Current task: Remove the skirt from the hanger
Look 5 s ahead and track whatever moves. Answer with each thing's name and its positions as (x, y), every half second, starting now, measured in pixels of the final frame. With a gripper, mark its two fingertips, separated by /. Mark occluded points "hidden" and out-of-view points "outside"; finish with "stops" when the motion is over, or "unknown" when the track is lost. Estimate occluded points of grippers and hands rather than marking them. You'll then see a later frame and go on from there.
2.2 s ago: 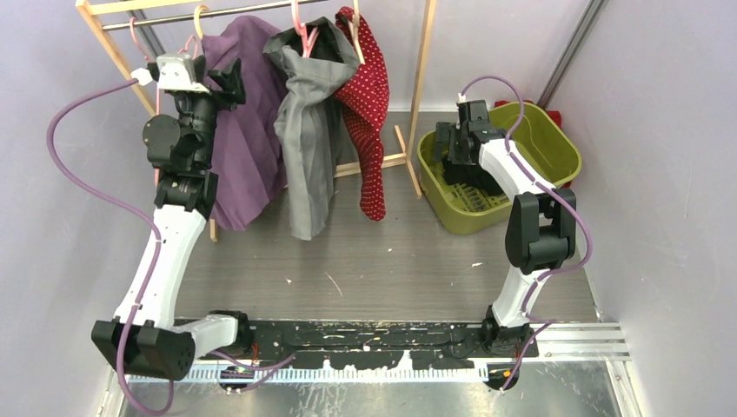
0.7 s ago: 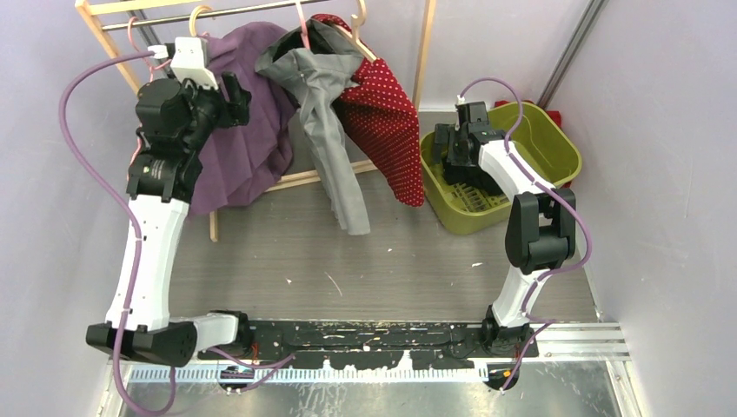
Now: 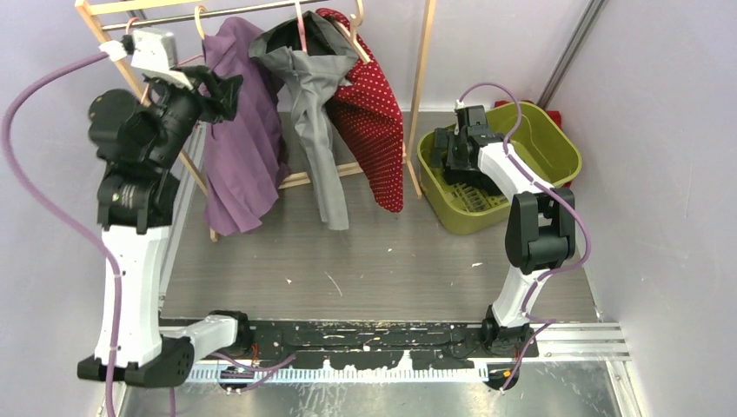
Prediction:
purple pleated skirt: (243, 129) (249, 123) (256, 102) (252, 100) (247, 101) (248, 100) (252, 92) (251, 96) (253, 98) (251, 109) (237, 111)
cream wooden hanger: (214, 58) (218, 56) (228, 53) (220, 52) (212, 51) (214, 49) (221, 45) (223, 46) (228, 46) (228, 48) (222, 51)
pink wire hanger: (152, 92) (153, 92) (168, 79) (173, 88) (169, 78) (166, 81) (168, 86) (165, 88) (166, 85) (158, 85) (155, 85)
grey pleated skirt: (311, 106) (313, 107) (313, 111) (311, 111) (310, 113) (309, 111) (309, 113) (306, 114) (303, 114) (302, 117) (300, 121)
robot's left gripper: (208, 68)/(239, 74) (215, 87)/(242, 89) (234, 83)/(240, 83) (221, 75)/(227, 74) (213, 70)/(219, 70) (216, 60)/(223, 60) (228, 53)/(235, 53) (206, 61)/(207, 61) (228, 51)/(229, 51) (232, 57)/(250, 61) (218, 93)/(232, 92)

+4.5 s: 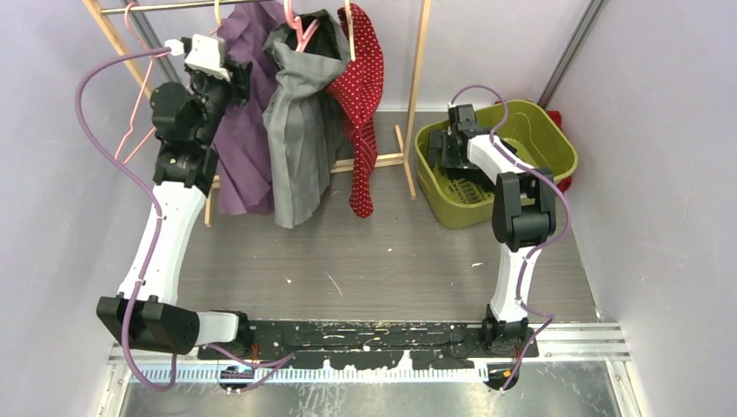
purple pleated skirt: (250, 111) (236, 111) (227, 116) (237, 121) (245, 119) (243, 113) (245, 106) (246, 98) (245, 92) (242, 90) (242, 97)
cream wooden hanger: (228, 48) (222, 52) (220, 53) (225, 50) (227, 47) (226, 45) (227, 43) (228, 41) (222, 43) (215, 48) (218, 62)
pink wire hanger: (157, 85) (155, 85) (157, 83) (162, 81) (168, 81) (171, 81) (167, 82) (158, 84) stops
robot's left gripper: (231, 57)/(248, 61) (218, 95)/(232, 94) (238, 94)/(257, 99) (207, 56)/(237, 72) (209, 72)/(236, 71) (208, 61)/(236, 60) (233, 75)/(259, 78) (242, 76)/(248, 77) (232, 66)/(238, 66) (230, 60)/(236, 60) (225, 53)/(231, 53)

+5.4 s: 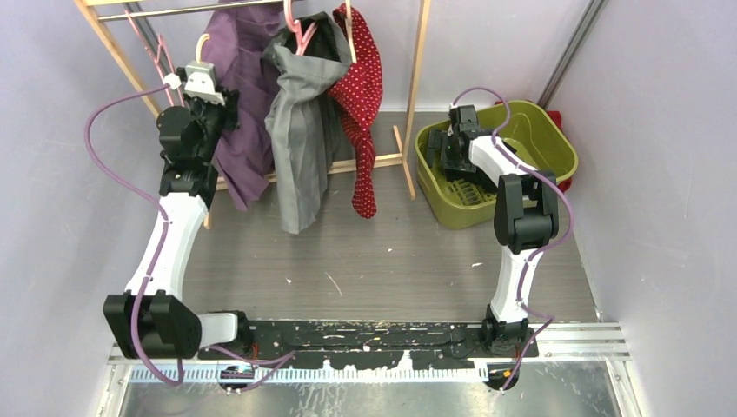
purple pleated skirt: (243, 104) (244, 170) (265, 216) (297, 237) (314, 243) (329, 244) (338, 241) (347, 237) (355, 233) (319, 221) (331, 203)
cream wooden hanger: (221, 74) (235, 130) (255, 186) (275, 219) (296, 219) (320, 209) (326, 199) (328, 189) (329, 180) (322, 174) (310, 165)
grey pleated skirt: (304, 118) (311, 124) (341, 121) (344, 110) (333, 104) (332, 100) (330, 98) (327, 98) (325, 97) (327, 95) (322, 90)
red polka-dot skirt: (358, 104) (361, 112) (371, 97) (372, 82) stops
robot's left gripper: (229, 89)/(235, 90) (232, 157)/(238, 160) (247, 213)/(252, 217) (262, 252)/(266, 257) (283, 234)/(286, 240) (305, 235)/(307, 241) (302, 236)/(304, 241) (298, 230)/(300, 236) (301, 206)/(304, 211) (294, 195)/(297, 200) (281, 176)/(285, 181)
robot's right gripper: (428, 167)/(457, 171) (429, 160)/(459, 163) (417, 156)/(452, 152) (443, 166)/(483, 158) (448, 187)/(486, 169) (386, 195)/(417, 174) (369, 196)/(376, 189) (372, 192)/(372, 192) (367, 211)/(367, 210) (346, 253)/(350, 248) (356, 232)/(367, 220)

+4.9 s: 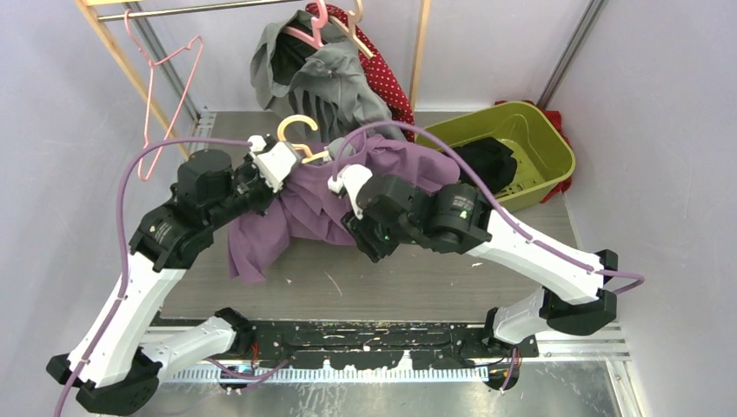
purple pleated skirt: (332, 198) (327, 224) (324, 240) (326, 248) (324, 252) (336, 247) (360, 241) (370, 241) (369, 239) (366, 242) (364, 236)
cream wooden hanger: (311, 161) (304, 184) (301, 198) (301, 207) (311, 212) (324, 204) (334, 197) (340, 194) (339, 189) (331, 191) (340, 187)
robot's left gripper: (282, 175)/(287, 180) (277, 196)/(280, 202) (273, 200)/(277, 206) (273, 208)/(276, 214) (279, 210)/(282, 217) (254, 193)/(273, 218) (283, 182)/(298, 206) (314, 185)/(321, 195) (300, 182)/(300, 182) (290, 208)/(291, 209) (247, 163)/(267, 176)
robot's right gripper: (360, 247)/(371, 234) (360, 211)/(377, 189) (344, 215)/(361, 189) (335, 220)/(351, 193) (335, 235)/(339, 224) (347, 222)/(352, 212) (354, 218)/(359, 209) (361, 217)/(366, 208) (362, 215)/(368, 206) (352, 214)/(358, 205) (368, 209)/(374, 200)

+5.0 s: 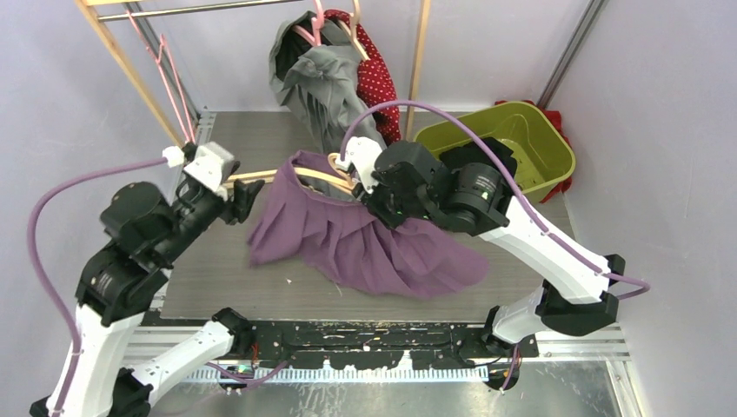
purple pleated skirt: (364, 235) (375, 246) (379, 252) (385, 257) (389, 256) (370, 249) (336, 239) (327, 233) (308, 239) (298, 242) (303, 233)
cream wooden hanger: (341, 187) (343, 194) (347, 199) (353, 202) (351, 203) (341, 194) (327, 180) (312, 180) (300, 184) (289, 186) (282, 187)
grey pleated skirt: (325, 92) (323, 94) (324, 94) (325, 93) (323, 90) (321, 88) (315, 78) stops
red polka-dot skirt: (371, 92) (374, 90) (373, 92) (370, 92) (370, 92) (370, 90) (365, 86) stops
robot's left gripper: (245, 163)/(266, 178) (310, 177)/(319, 200) (337, 190)/(340, 213) (353, 195)/(354, 213) (359, 210)/(359, 214) (347, 196)/(348, 201) (324, 179)/(327, 182) (313, 182)/(316, 186) (300, 188)/(303, 191) (291, 187)/(294, 191) (286, 185)/(290, 188)
robot's right gripper: (371, 210)/(377, 201) (376, 220)/(382, 210) (377, 226)/(382, 217) (382, 229)/(387, 219) (391, 225)/(397, 214) (378, 209)/(396, 183) (360, 188)/(391, 158) (320, 171)/(351, 149) (329, 166)/(349, 153) (337, 162)/(337, 161) (351, 151)/(352, 150)

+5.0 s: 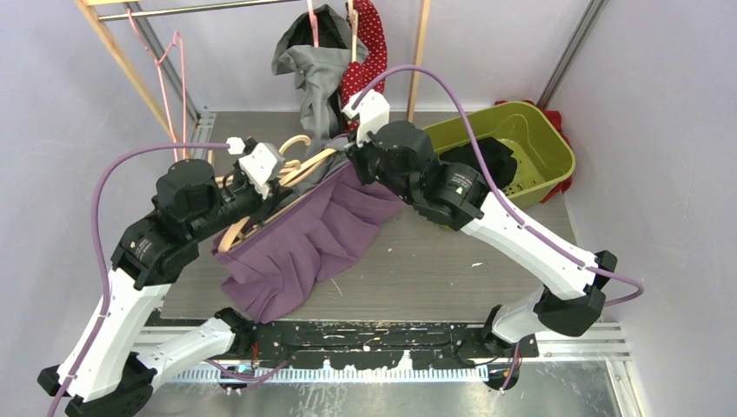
purple pleated skirt: (304, 233) (311, 224) (315, 222) (324, 212) (374, 190) (461, 127) (529, 145) (483, 157) (478, 162) stops
cream wooden hanger: (281, 187) (281, 180) (284, 180) (281, 182) (258, 198) (259, 201) (259, 198) (261, 196) (253, 197) (234, 200) (214, 187)
grey pleated skirt: (319, 76) (318, 76) (309, 81) (304, 83) (309, 102) (313, 108) (308, 108) (304, 108) stops
red polka-dot skirt: (362, 83) (362, 83) (368, 83) (373, 83) (351, 96) (357, 106) (356, 111) stops
robot's left gripper: (287, 184)/(290, 187) (289, 176)/(292, 180) (309, 152)/(312, 156) (291, 165)/(294, 169) (247, 200)/(250, 204) (253, 201)/(256, 205) (255, 196)/(259, 199) (260, 193)/(264, 197) (253, 193)/(256, 196) (233, 200)/(237, 203) (191, 195)/(196, 198)
robot's right gripper: (352, 149)/(352, 149) (352, 136)/(353, 136) (315, 140)/(316, 140) (328, 143)/(329, 142) (393, 92)/(394, 92) outside (532, 25)/(533, 25) (486, 120)/(487, 120) (458, 137)/(459, 137) (435, 117)/(468, 131) (437, 52)/(473, 65)

